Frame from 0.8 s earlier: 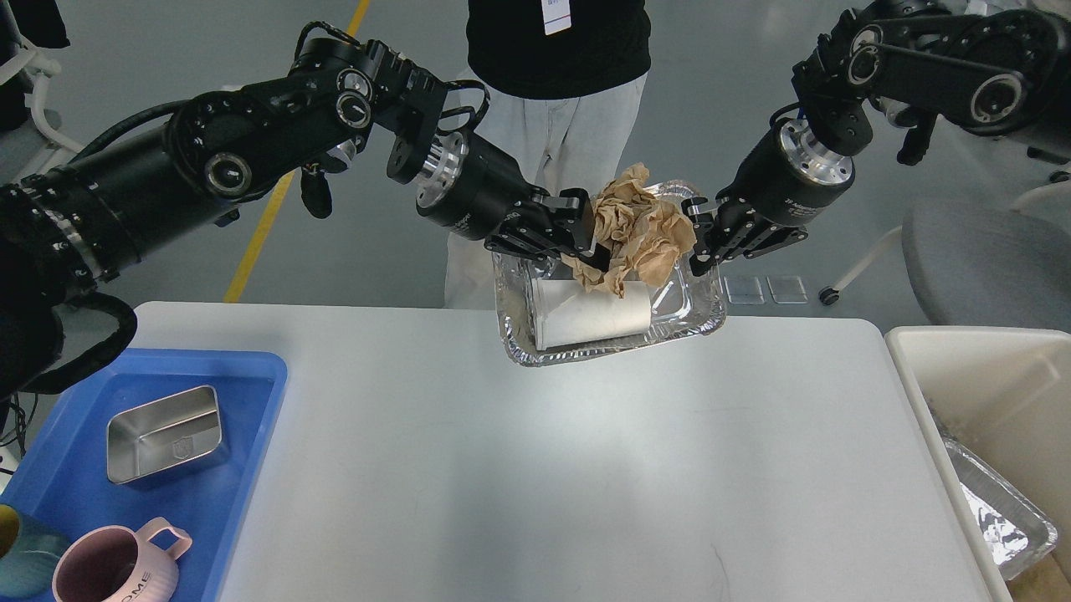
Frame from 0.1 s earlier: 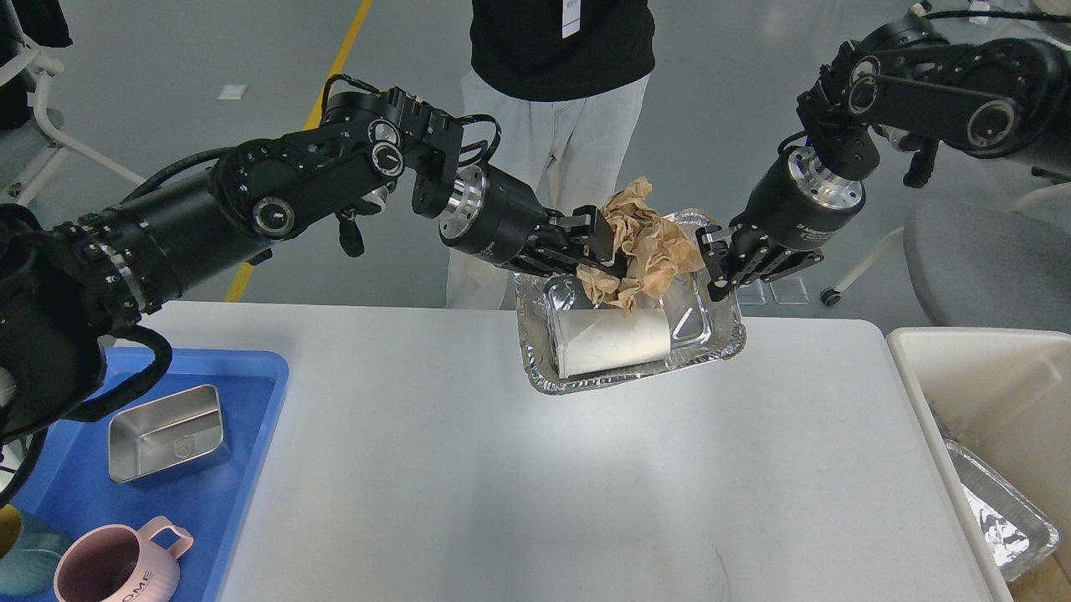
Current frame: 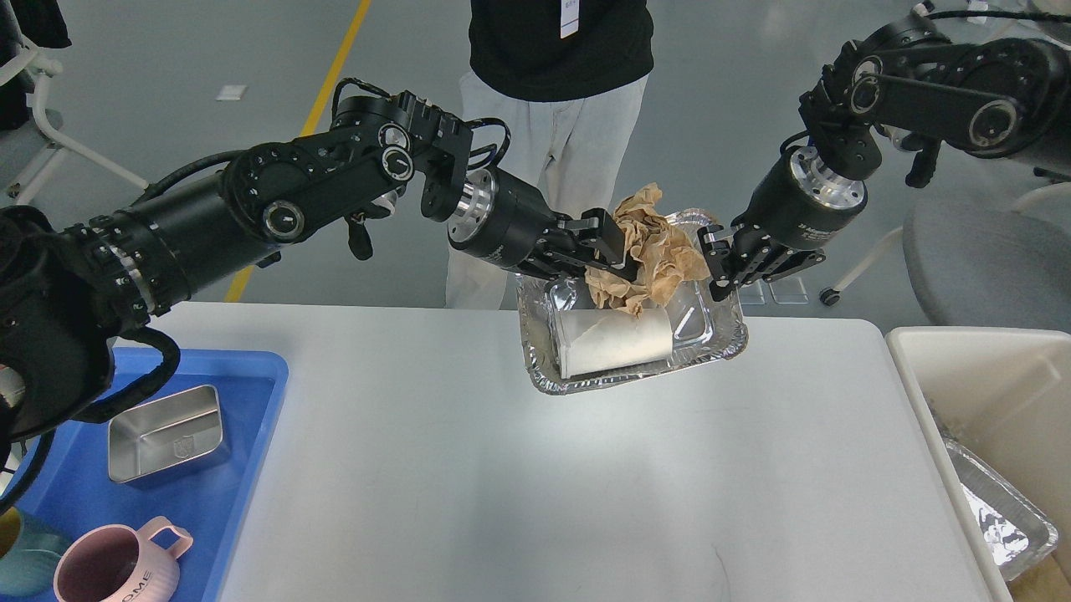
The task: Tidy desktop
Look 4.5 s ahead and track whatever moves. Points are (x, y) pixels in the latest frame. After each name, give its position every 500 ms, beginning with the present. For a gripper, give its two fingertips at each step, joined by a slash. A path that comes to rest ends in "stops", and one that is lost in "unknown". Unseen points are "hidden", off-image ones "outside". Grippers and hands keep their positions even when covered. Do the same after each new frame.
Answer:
aluminium foil tray: (631, 306) (675, 296) (718, 286) (823, 315) (954, 360) (1050, 421) (1058, 478) (1030, 508) (1016, 524) (1017, 527)
crumpled brown paper: (646, 254) (673, 251) (700, 248) (814, 272) (959, 322) (1051, 360) hidden (1036, 487) (1003, 514) (1011, 523)
white paper cup: (613, 341) (654, 330) (695, 319) (794, 337) (923, 371) (1027, 421) (1038, 471) (1019, 490) hidden hidden
robot's left gripper: (640, 266)/(602, 274) (657, 242)/(595, 259) (662, 206)/(600, 229) (657, 174)/(596, 202) (606, 95)/(553, 141) (496, 47)/(466, 110) (438, 61)/(418, 126) (391, 62)/(384, 129) (355, 58)/(358, 128) (306, 46)/(327, 117)
robot's right gripper: (709, 294)/(709, 294) (714, 291)/(714, 291) (796, 293)/(796, 293) (895, 335)/(895, 335) (1038, 418)/(1038, 418) outside outside outside outside/(1062, 471) (919, 226)/(881, 284)

